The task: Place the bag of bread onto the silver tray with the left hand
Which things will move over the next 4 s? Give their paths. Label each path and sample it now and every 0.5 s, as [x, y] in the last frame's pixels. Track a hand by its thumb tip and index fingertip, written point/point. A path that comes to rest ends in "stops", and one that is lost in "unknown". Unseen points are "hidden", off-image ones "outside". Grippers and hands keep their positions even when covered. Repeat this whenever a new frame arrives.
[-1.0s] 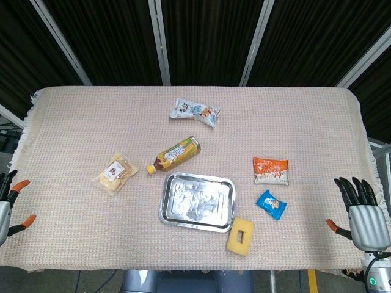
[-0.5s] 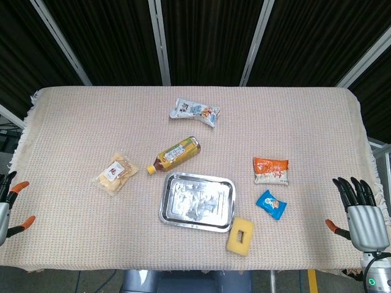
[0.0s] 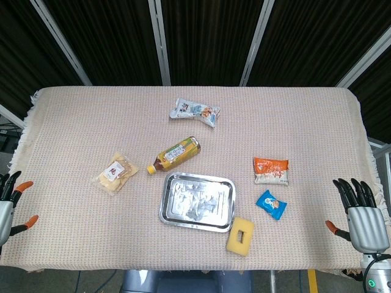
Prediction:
clear bag of bread: [115, 173] [115, 173] [115, 173] [115, 173] [117, 173] [120, 173] [155, 188] [182, 203] [187, 205]
left robot hand: [38, 216]/[33, 183] [51, 211]/[50, 173] [79, 201]/[90, 161] [107, 193]/[122, 157] [118, 186]/[128, 163] [126, 184]/[131, 162] [157, 198]/[165, 178] [185, 209]/[196, 172] [143, 198]/[147, 154]
right robot hand: [326, 221]/[333, 180] [325, 219]/[332, 178] [329, 221]/[337, 180] [331, 222]/[340, 181] [331, 222]/[340, 182] [332, 221]/[341, 181] [331, 221]/[339, 182] [331, 222]/[341, 183] [330, 219]/[338, 180]

